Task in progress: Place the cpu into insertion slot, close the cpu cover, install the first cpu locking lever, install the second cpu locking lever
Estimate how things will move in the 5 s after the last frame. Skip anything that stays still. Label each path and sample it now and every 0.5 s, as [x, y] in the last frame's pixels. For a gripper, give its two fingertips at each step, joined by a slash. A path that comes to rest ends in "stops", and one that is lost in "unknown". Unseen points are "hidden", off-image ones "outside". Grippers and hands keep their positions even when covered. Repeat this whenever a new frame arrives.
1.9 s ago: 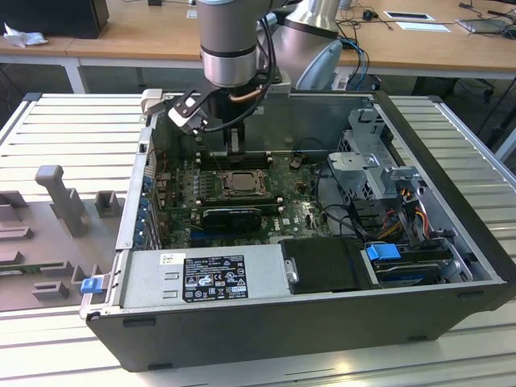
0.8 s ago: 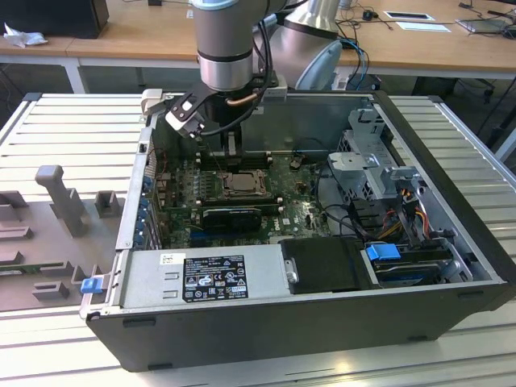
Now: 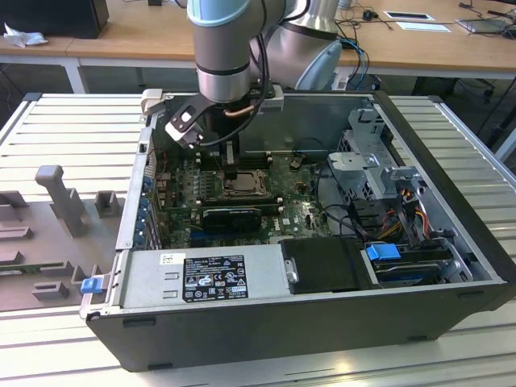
gripper: [231, 179]/[231, 179] [233, 183]/[233, 183] [237, 183]/[237, 183] [239, 180]/[239, 180] [244, 180]/[244, 180] [246, 180]/[246, 180] [246, 178]/[246, 178] [246, 173]/[246, 173] [247, 168]/[247, 168] [247, 163]/[247, 163] [247, 159]/[247, 159]

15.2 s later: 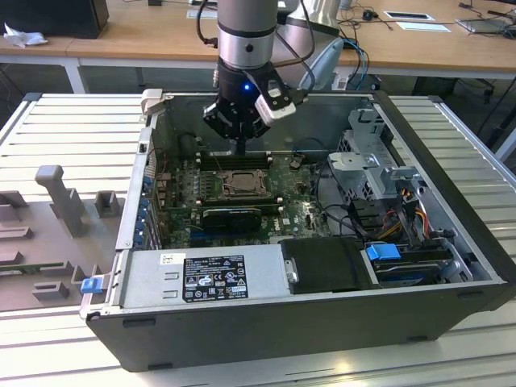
metal cpu locking lever: [216, 159] [216, 159] [216, 159] [216, 159] [216, 159] [221, 160] [236, 163] stops
gripper: [241, 155]/[240, 155] [229, 156]/[229, 156] [210, 157]/[210, 157] [204, 156]/[204, 156] [204, 153]/[204, 153] [211, 149]/[211, 149] [227, 149]/[227, 149] [237, 150]/[237, 150] [237, 153]/[237, 153] [238, 157]/[238, 157] [241, 159]/[240, 159]

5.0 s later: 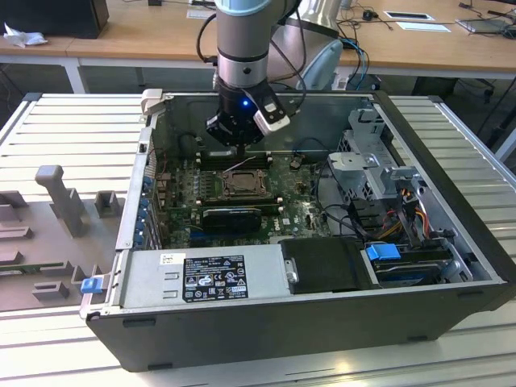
gripper: [241, 159]/[240, 159] [245, 160]/[245, 160] [246, 162]/[246, 162] [248, 164]/[247, 164] [250, 166]/[249, 166] [250, 167]/[249, 167] [250, 168]/[249, 168] [250, 168]/[250, 168] [250, 169]/[250, 169] [250, 170]/[250, 170] [251, 162]/[251, 162]

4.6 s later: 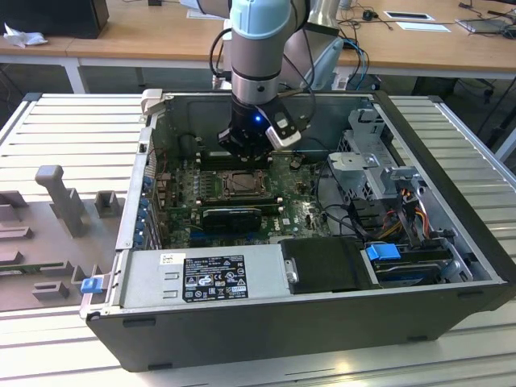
gripper: [250, 169]/[250, 169] [251, 162]/[251, 162] [251, 163]/[251, 163] [251, 165]/[251, 165] [251, 166]/[251, 166] [252, 158]/[252, 158] [252, 160]/[252, 160] [253, 161]/[252, 161] [253, 163]/[253, 163] [254, 169]/[253, 169] [252, 175]/[252, 175]

